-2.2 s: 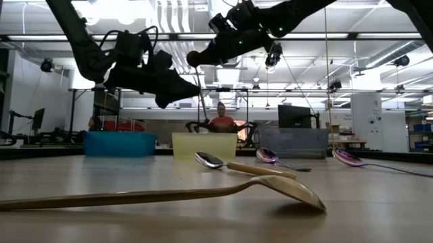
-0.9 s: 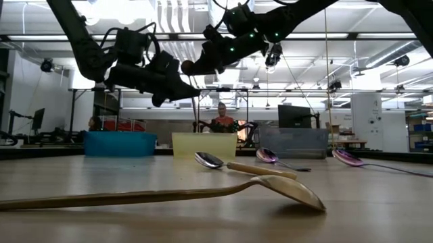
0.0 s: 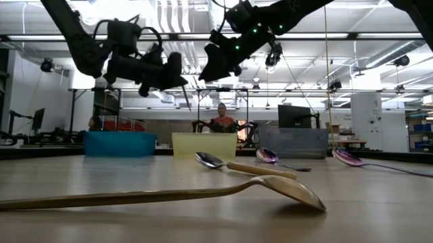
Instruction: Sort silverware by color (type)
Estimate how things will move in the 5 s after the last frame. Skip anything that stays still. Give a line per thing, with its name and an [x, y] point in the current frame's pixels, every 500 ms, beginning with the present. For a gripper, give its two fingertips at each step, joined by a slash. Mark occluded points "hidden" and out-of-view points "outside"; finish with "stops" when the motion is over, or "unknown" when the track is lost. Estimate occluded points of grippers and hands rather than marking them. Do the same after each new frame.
copper spoon: [182, 82] [183, 68] [184, 66] [185, 67] [189, 74] [205, 97] [220, 120] [224, 134] hidden hidden hidden
robot's left gripper: [186, 82]/[186, 82] [187, 66]/[187, 66] [188, 65]/[188, 65] [188, 68]/[189, 67] [186, 90]/[191, 84] [164, 94]/[173, 91] [154, 73]/[163, 70] [155, 78]/[164, 76] [155, 78]/[164, 76] [155, 79]/[164, 76] [153, 86]/[162, 83]
robot's right gripper: [199, 79]/[204, 81] [190, 78]/[197, 78] [190, 79]/[195, 79] [193, 82]/[193, 82] [203, 82]/[203, 82] [219, 94]/[219, 94] [221, 130]/[221, 130] [221, 135]/[222, 135] [219, 147]/[220, 147] [215, 149]/[218, 150] [212, 121]/[216, 124]

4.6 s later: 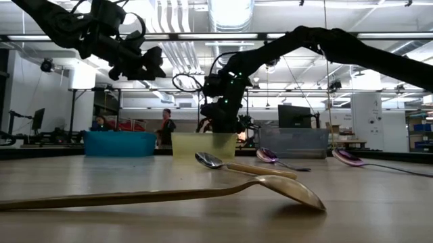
silver spoon with wooden handle: [244, 167] [244, 167] [244, 167] [244, 167] [244, 167] [242, 167] [237, 167] [216, 166] [200, 165] [195, 164] [190, 163]
robot's left gripper: [155, 79]/[164, 76] [153, 88]/[162, 86] [171, 85]/[177, 79] [179, 62]/[178, 48] [174, 18]/outside outside outside outside outside outside outside
robot's right gripper: [215, 147]/[219, 149] [213, 112]/[217, 115] [216, 83]/[219, 88] [212, 71]/[217, 79] [217, 91]/[225, 98] [226, 163]/[237, 166] [231, 187]/[236, 187] [221, 186]/[224, 185] [186, 158]/[188, 158] [185, 125]/[185, 125] [191, 82]/[191, 82]

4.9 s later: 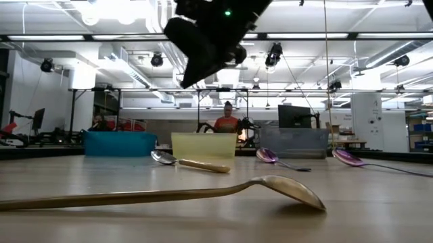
silver spoon with wooden handle: [190, 163] [190, 163] [190, 163] [190, 163] [190, 163] [191, 155] [183, 134] [185, 133] [186, 133] [190, 136] [194, 131]
robot's left gripper: outside outside outside [174, 52]/[183, 50] [167, 121]/[170, 122] [162, 152]/[162, 152] [159, 160]/[159, 160] stops
robot's right gripper: [186, 83]/[186, 83] [211, 71]/[211, 71] [225, 58]/[226, 58] [226, 60]/[226, 60] [223, 72]/[223, 72] [211, 119]/[213, 123] [206, 144]/[211, 146] [195, 105]/[202, 112] [181, 128]/[191, 136] [176, 151]/[185, 156] [190, 151]/[192, 151]

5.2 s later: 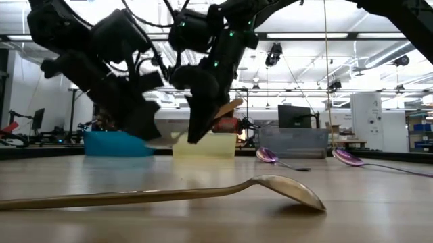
silver spoon with wooden handle: [195, 125] [226, 98] [259, 92] [286, 113] [293, 138] [293, 147] [293, 149] hidden hidden hidden hidden
robot's left gripper: [163, 144]/[163, 144] [170, 86]/[170, 86] [167, 52]/[167, 52] [165, 58]/[165, 58] [165, 59]/[165, 59] [165, 59]/[165, 59] [165, 59]/[165, 59] [164, 60]/[164, 60] [162, 66]/[162, 66] stops
robot's right gripper: [193, 139]/[194, 140] [228, 112]/[228, 112] [256, 99]/[256, 99] [287, 125]/[287, 125] [285, 140]/[285, 139] [284, 143]/[285, 142] [284, 142]/[285, 141] [281, 132]/[282, 131] [271, 106]/[272, 106] [262, 100]/[262, 102] [270, 124]/[271, 125]

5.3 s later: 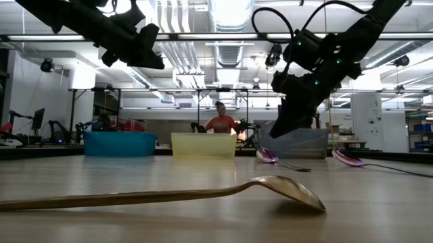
iridescent purple spoon: [279, 161] [279, 161] [279, 161] [279, 160] [278, 158] [274, 153] [250, 123] [235, 74] [228, 56] [223, 53] [226, 52]
robot's left gripper: [162, 66]/[162, 66] [162, 66]/[162, 66] [162, 66]/[162, 66] [162, 67]/[162, 67] [162, 67]/[162, 67] [166, 76]/[166, 76] [185, 83]/[185, 83] [195, 31]/[195, 31] [190, 31]/[191, 28] [189, 60]/[196, 55] [206, 63]/[215, 58]
robot's right gripper: [272, 134]/[273, 136] [268, 130]/[268, 131] [270, 135]/[271, 134] [266, 156]/[268, 154] [252, 165]/[254, 165] [244, 152]/[245, 152] [229, 106]/[230, 106] [230, 43]/[230, 44] [224, 23]/[224, 23] [224, 30]/[224, 30] [219, 26]/[219, 26]

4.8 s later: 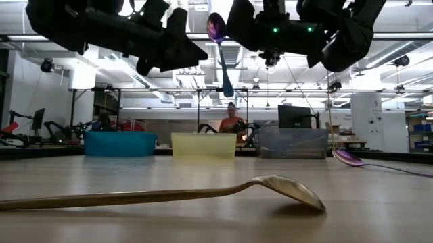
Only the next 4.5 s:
iridescent purple spoon: [221, 53] [231, 50] [230, 50] [233, 37] [229, 35] [229, 37] [228, 43] [219, 47] [206, 46] [186, 47]
robot's left gripper: [197, 62]/[205, 56] [220, 60]/[228, 54] [224, 57]/[227, 55] [231, 44]/[232, 42] [233, 51]/[237, 42] [229, 50]/[234, 41] [232, 43]/[234, 40] [227, 45]/[227, 45] [210, 48]/[210, 48] [198, 47]/[198, 47]
robot's right gripper: [221, 30]/[222, 30] [218, 24]/[218, 24] [217, 23]/[217, 23] [217, 10]/[217, 10] [217, 5]/[217, 5] [217, 3]/[217, 4] [214, 10]/[214, 10] [215, 8]/[215, 9] [212, 15]/[213, 17] [206, 20]/[212, 27]

